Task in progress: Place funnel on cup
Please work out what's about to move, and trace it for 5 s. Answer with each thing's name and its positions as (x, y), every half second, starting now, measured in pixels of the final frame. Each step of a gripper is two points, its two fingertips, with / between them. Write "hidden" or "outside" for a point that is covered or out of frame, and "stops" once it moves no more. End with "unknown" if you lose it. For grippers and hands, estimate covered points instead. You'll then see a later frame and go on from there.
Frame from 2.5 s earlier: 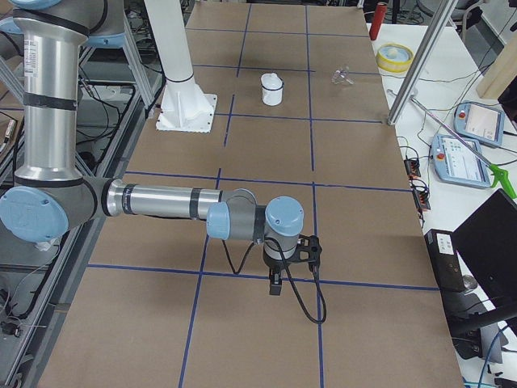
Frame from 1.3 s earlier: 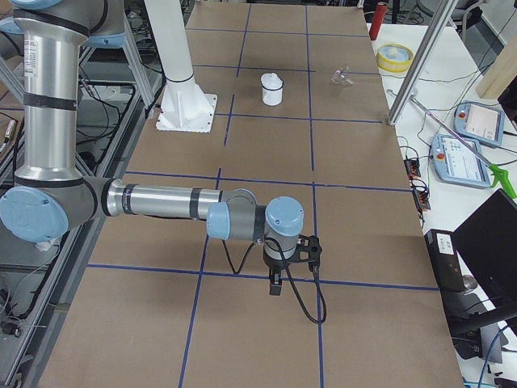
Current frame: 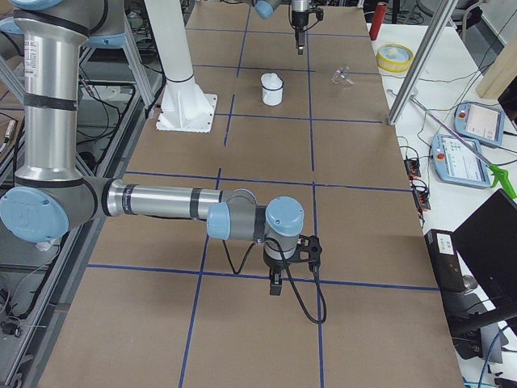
white cup lid: (271, 80) (271, 80) (271, 80) (271, 80) (271, 80) (271, 80) (271, 80) (274, 73) (279, 65) (285, 57) (284, 62)
robot's left gripper: (296, 52)/(297, 58) (282, 66)/(284, 75) (275, 72)/(277, 82) (273, 76)/(275, 83) (273, 76)/(274, 82) (272, 77)/(273, 82) (272, 78)/(273, 82) (276, 66)/(277, 70) (285, 49)/(286, 51) (286, 53)/(287, 56) (280, 72)/(281, 75)

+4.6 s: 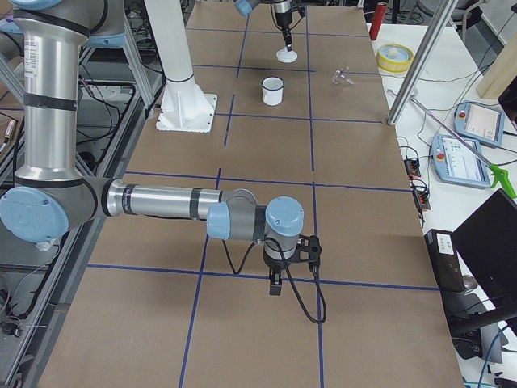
white cup lid: (287, 55) (283, 65) (279, 75) (277, 80) stops
robot's left gripper: (285, 59)/(286, 61) (278, 75)/(279, 78) (275, 78)/(277, 81) (275, 72)/(277, 79) (285, 62)/(290, 68) (304, 64)/(315, 62) (324, 74)/(337, 67) (335, 75)/(347, 67) (340, 73)/(351, 65) (346, 71)/(347, 70) (351, 62)/(352, 61)

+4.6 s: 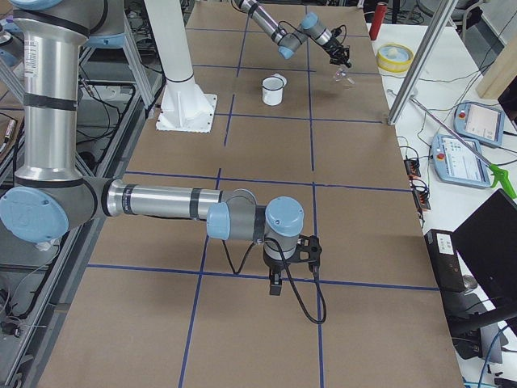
clear funnel: (343, 76) (346, 65) (330, 58) (301, 54) (274, 51) (269, 63) (266, 73) (268, 77) (270, 81) stops
robot's left gripper: (347, 70)/(348, 70) (352, 58)/(352, 57) (336, 42)/(336, 41) (310, 38)/(311, 38) (282, 57)/(283, 58) (275, 74)/(275, 75) (274, 84)/(274, 85) (276, 90)/(276, 90) (276, 90)/(276, 90) (277, 84)/(282, 91) (281, 63)/(286, 73)

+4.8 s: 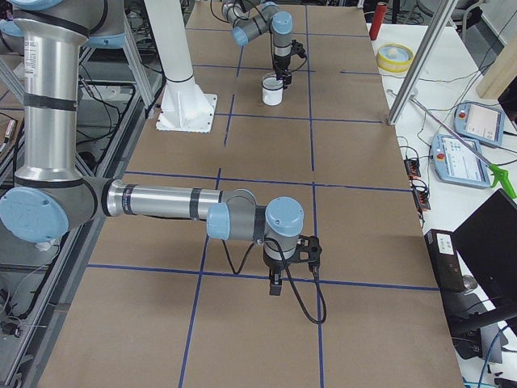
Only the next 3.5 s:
robot's left gripper: (277, 75)/(284, 85) (290, 46)/(291, 56) (297, 16)/(294, 25) outside/(283, 3) outside outside outside outside

